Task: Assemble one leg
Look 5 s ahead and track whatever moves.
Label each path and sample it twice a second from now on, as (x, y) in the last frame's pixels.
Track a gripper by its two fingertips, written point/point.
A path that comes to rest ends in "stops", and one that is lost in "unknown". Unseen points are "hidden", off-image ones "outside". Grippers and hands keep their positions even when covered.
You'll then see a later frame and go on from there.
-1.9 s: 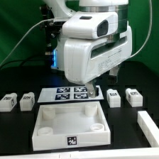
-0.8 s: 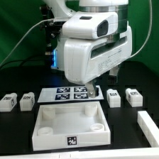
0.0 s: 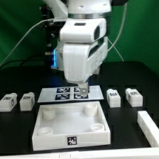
white square tabletop: (71, 126) (71, 126) (71, 126) (71, 126) (72, 126) (77, 128) (82, 129) (102, 133) (111, 134) stops
robot gripper: (85, 95)/(95, 81) (76, 96)/(76, 82) (68, 103)/(68, 89) (68, 117)/(68, 104) (68, 112)/(68, 109) (72, 113)/(71, 110) (75, 113)/(75, 110) (94, 118)/(93, 115) (102, 121)/(101, 117) (102, 126)/(99, 114) (102, 128)/(98, 112)

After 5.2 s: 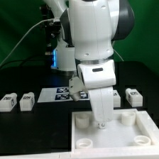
white table leg with tags: (134, 98) (134, 98) (134, 98) (134, 98) (134, 98) (134, 98) (134, 98) (135, 94) (136, 88) (137, 82) (134, 70)
robot gripper: (102, 129)/(98, 112) (110, 112)/(117, 96) (125, 101)/(146, 89) (129, 97)/(157, 89) (129, 96)/(155, 90) (128, 97)/(149, 93) (127, 98)/(144, 96) (127, 94)/(142, 93) (128, 87)/(143, 86) (129, 81)/(144, 79) (126, 69)/(142, 65)

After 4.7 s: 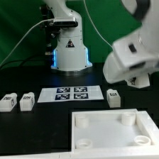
white table leg with tags: (137, 79) (131, 64) (139, 71) (144, 82) (147, 99) (147, 111) (146, 116) (145, 119) (144, 115) (144, 119) (144, 123)
robot gripper: (129, 78)/(145, 76) (124, 63)/(140, 58) (130, 66)/(147, 62) (134, 74)/(151, 70) (136, 92)/(154, 87) (136, 104)/(154, 98) (135, 109)/(153, 104) (134, 112)/(152, 107) (133, 107)/(151, 102) (132, 111)/(150, 106) (133, 116)/(151, 110)

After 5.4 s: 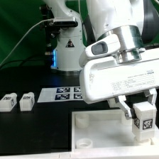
white table leg with tags: (144, 124) (144, 124) (144, 124) (144, 124) (144, 124) (144, 124) (144, 124) (143, 124) (141, 124) (140, 124) (142, 124)
robot gripper: (133, 118)/(151, 112) (129, 119)/(155, 111) (124, 120)/(158, 109) (130, 109)/(158, 97) (134, 103)/(158, 90) (132, 116)/(158, 103) (131, 120)/(157, 110) (133, 119)/(154, 113) (131, 117)/(151, 116) (128, 114)/(150, 119) (126, 116)/(154, 116)

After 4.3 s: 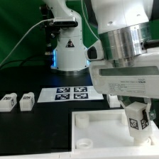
white table leg with tags: (139, 124) (141, 124) (143, 124) (144, 124) (144, 124) (144, 125) stops
robot gripper: (129, 114)/(148, 120) (127, 115)/(152, 117) (125, 117)/(156, 115) (122, 119)/(158, 112) (132, 121)/(158, 110) (134, 117)/(155, 116) (136, 113)/(154, 121) (132, 113)/(158, 124) (125, 120)/(158, 117) (128, 121)/(158, 111) (134, 117)/(153, 116)

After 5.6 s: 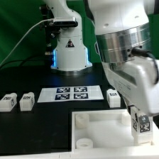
robot gripper: (132, 114)/(143, 124) (127, 113)/(147, 125) (114, 120)/(153, 120) (120, 119)/(151, 121) (126, 119)/(150, 123) (132, 117)/(148, 126) (138, 115)/(146, 130) (132, 115)/(155, 131) (126, 120)/(158, 123) (127, 119)/(154, 123) (132, 117)/(148, 127)

